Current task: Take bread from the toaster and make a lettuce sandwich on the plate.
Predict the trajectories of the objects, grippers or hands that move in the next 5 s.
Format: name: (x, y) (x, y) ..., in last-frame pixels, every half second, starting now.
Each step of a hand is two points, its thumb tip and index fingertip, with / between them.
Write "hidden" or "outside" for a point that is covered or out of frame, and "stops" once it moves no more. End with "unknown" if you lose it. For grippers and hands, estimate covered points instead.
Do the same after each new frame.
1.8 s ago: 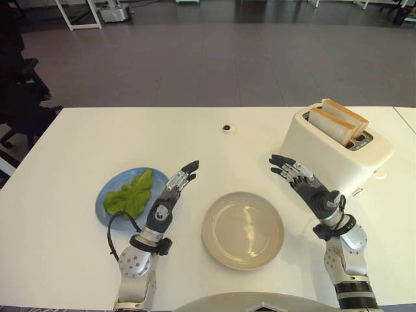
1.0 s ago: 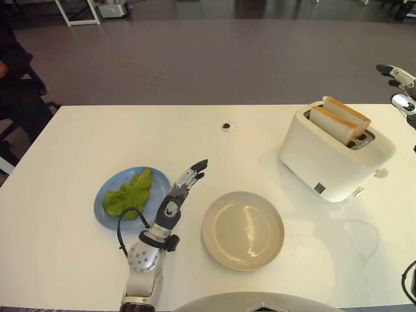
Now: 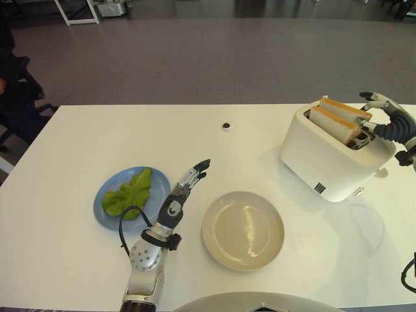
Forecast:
slice of white bread: (343, 121) (292, 174) (249, 219) (241, 230) stops
green lettuce leaf: (130, 196) (130, 196) (130, 196) (130, 196) (133, 195) (139, 200) (155, 195) (174, 187) (214, 203) (246, 228) (239, 227)
left robot hand: (175, 205)/(209, 160) (158, 200)/(193, 146) (147, 195)/(173, 139) (150, 195)/(135, 166) (131, 207)/(126, 192) (128, 208)/(128, 196) (140, 201)/(142, 188) (156, 192)/(159, 179) (197, 203)/(201, 191) (232, 223)/(236, 213) (240, 235)/(242, 192)
right robot hand: (361, 123)/(361, 109) (307, 161)/(302, 149) (262, 190)/(250, 180) (261, 175)/(231, 165) (271, 169)/(235, 156) (273, 169)/(236, 154) (280, 164)/(244, 150) (289, 159)/(253, 145) (294, 156)/(258, 143) stops

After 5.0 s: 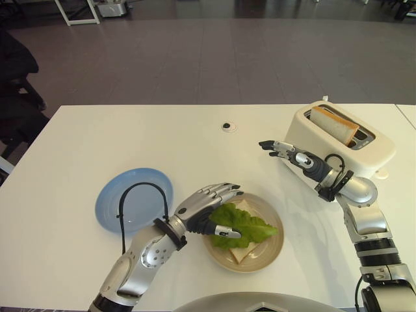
slice of white bread: (332, 131) (332, 131) (333, 129) (341, 100) (324, 96) (259, 209) (252, 220) (246, 228) (245, 228) (247, 226) (238, 217)
left robot hand: (240, 235)/(242, 192) (202, 200)/(218, 143) (201, 200)/(216, 142) (200, 200)/(213, 143) (200, 201)/(211, 143) (210, 213)/(220, 150) (234, 261)/(248, 194) (242, 291)/(259, 228) (234, 294)/(251, 243) (236, 294)/(253, 245) (224, 286)/(245, 217)
right robot hand: (296, 157)/(259, 143) (343, 109)/(346, 77) (336, 130)/(339, 106) (348, 103)/(351, 82) (338, 95)/(335, 74) (270, 200)/(257, 185) (259, 207)/(244, 193) (248, 213)/(233, 199) (246, 187)/(227, 177) (263, 144)/(223, 134) (312, 242)/(286, 223)

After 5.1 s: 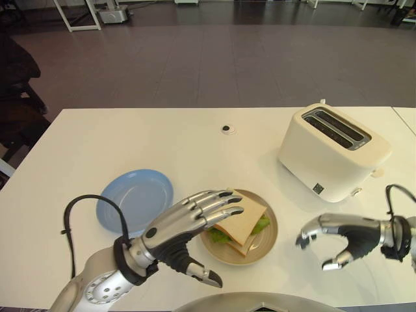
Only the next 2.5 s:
slice of white bread: (237, 226) (237, 226) (232, 201) (227, 177) (223, 152) (223, 152)
slice of white bread: (235, 215) (235, 215) (232, 191) (228, 167) (224, 142) (224, 142)
green lettuce leaf: (235, 222) (235, 222) (231, 198) (227, 173) (223, 149) (223, 149)
beige plate: (238, 227) (238, 227) (233, 202) (228, 177) (223, 151) (223, 151)
left robot hand: (221, 285)/(243, 210) (203, 285)/(211, 270) (207, 266)/(214, 237) (211, 248)/(217, 204) (215, 229)/(220, 171) (198, 221)/(213, 170)
right robot hand: (323, 267)/(302, 246) (289, 282)/(276, 270) (297, 258)/(272, 234) (305, 234)/(268, 199) (313, 209)/(265, 163) (316, 205)/(264, 164)

